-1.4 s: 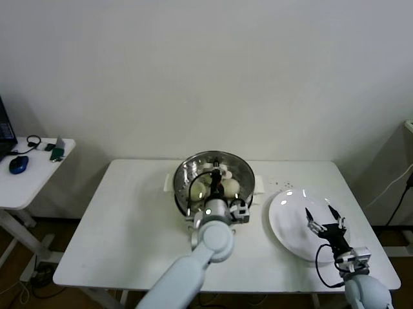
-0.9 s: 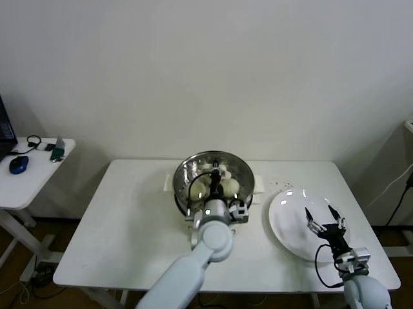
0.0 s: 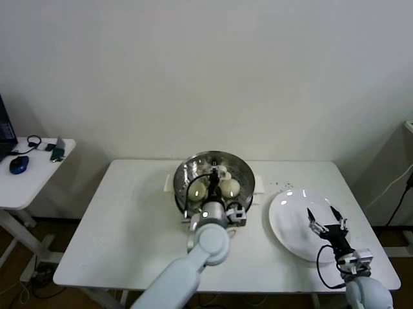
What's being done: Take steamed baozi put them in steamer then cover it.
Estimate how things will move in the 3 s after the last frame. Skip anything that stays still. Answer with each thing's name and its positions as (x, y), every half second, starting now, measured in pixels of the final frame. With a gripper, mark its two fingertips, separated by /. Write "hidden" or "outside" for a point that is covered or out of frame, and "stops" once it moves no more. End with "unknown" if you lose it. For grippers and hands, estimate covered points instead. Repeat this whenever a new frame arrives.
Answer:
robot's left gripper: (213, 160)/(213, 166) (206, 156)/(209, 174) (186, 161)/(196, 181) (135, 167)/(159, 182) (107, 189)/(138, 194) (100, 206)/(131, 207) (109, 210)/(138, 212)

